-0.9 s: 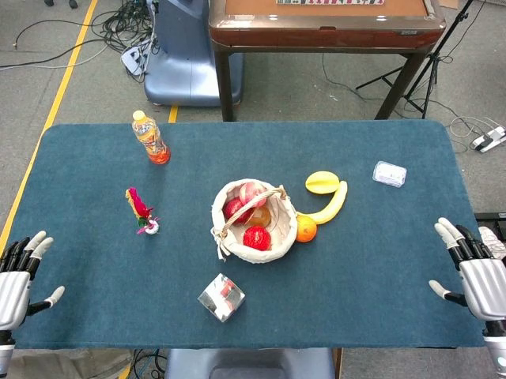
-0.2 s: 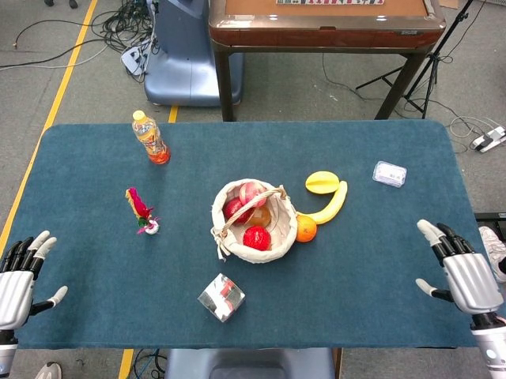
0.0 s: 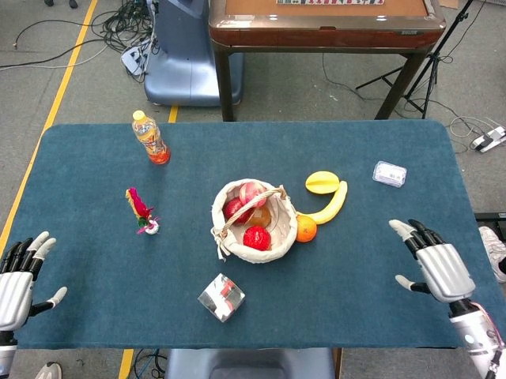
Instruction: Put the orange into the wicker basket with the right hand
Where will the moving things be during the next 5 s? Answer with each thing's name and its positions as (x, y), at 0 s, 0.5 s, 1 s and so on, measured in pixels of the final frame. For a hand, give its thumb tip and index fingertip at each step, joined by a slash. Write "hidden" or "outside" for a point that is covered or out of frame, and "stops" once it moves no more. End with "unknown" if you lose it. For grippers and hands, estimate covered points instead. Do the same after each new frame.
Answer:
orange: (304, 228) (304, 228) (304, 228) (304, 228) (305, 229) (314, 227) (320, 229) (296, 233) (279, 235) (274, 228) (276, 223)
left robot hand: (65, 289)/(55, 240) (62, 291)/(50, 242) (58, 292)/(46, 243) (53, 294)/(40, 245) (52, 294)/(38, 245) (53, 293)/(40, 245) (57, 292)/(45, 243) (56, 293)/(43, 244) stops
right robot hand: (397, 276)/(391, 223) (345, 261)/(333, 217) (323, 248)/(313, 206) (311, 246)/(301, 210) (308, 241)/(301, 214) (318, 242)/(311, 212) (327, 245)/(318, 213) (303, 249)/(293, 217) (287, 251)/(275, 219) (282, 249)/(269, 211) (312, 249)/(299, 212)

